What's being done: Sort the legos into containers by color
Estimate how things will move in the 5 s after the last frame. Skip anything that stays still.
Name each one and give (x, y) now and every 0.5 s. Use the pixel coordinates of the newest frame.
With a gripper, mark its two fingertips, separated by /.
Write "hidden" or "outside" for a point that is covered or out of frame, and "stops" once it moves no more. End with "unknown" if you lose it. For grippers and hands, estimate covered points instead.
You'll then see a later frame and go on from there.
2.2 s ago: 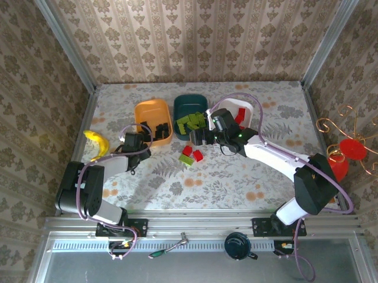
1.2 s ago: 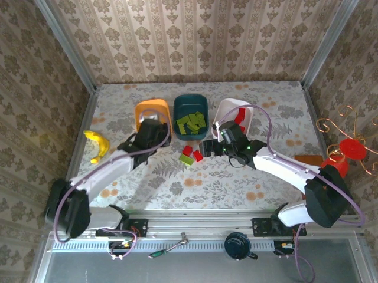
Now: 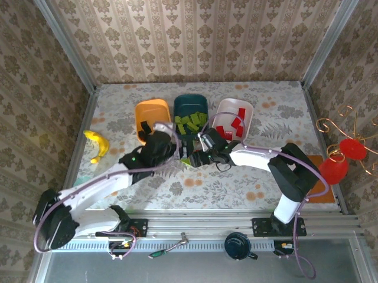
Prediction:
red lego brick: hidden (187, 151) hidden hidden hidden hidden hidden (229, 129) stops
robot's left gripper: (169, 139)/(189, 139) (152, 154)/(172, 152) (161, 154)/(179, 155) (172, 149)/(188, 151) (182, 146)/(194, 148) (191, 148)/(197, 150) (229, 111)/(235, 112) (226, 110)/(243, 111) (202, 120)/(221, 125) (162, 154)/(181, 156) (147, 167)/(165, 165)
robot's right gripper: (192, 158)/(205, 154) (194, 157)/(200, 155) (215, 135)/(221, 135) (226, 113)/(238, 115) (226, 124)/(240, 126) (232, 126)/(247, 129) (239, 135)/(254, 139) (240, 137)/(256, 140) (214, 152)/(229, 150) (186, 166)/(200, 159) (181, 160)/(192, 153)

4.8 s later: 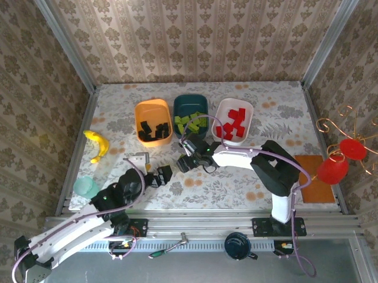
long green lego brick: hidden hidden hidden (188, 148) (186, 115) (184, 121) stops
robot's left gripper: (150, 164)/(168, 163) (146, 167)/(165, 165) (146, 167)/(164, 165) (146, 169)/(164, 166) (146, 169)/(164, 167) (147, 170)/(166, 168) (148, 169)/(167, 167) (150, 150)/(172, 152) (106, 134)/(130, 129) (109, 143)/(131, 140) (113, 137)/(134, 136)
robot's right gripper: (180, 162)/(194, 154) (182, 161)/(190, 155) (184, 168)/(189, 165) (188, 152)/(192, 149) (185, 110)/(190, 109) (181, 110)/(192, 110) (181, 106)/(201, 104) (209, 135)/(230, 133) (221, 133)/(243, 132) (229, 133)/(250, 133) (228, 131)/(250, 131)

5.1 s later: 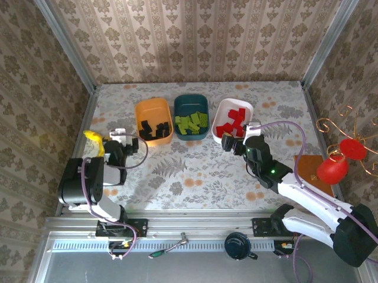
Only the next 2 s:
robot's right gripper: (228, 132)/(250, 132) (244, 123)/(267, 124) (259, 128)/(281, 130) (255, 128)/(275, 129) (255, 127)/(275, 128)

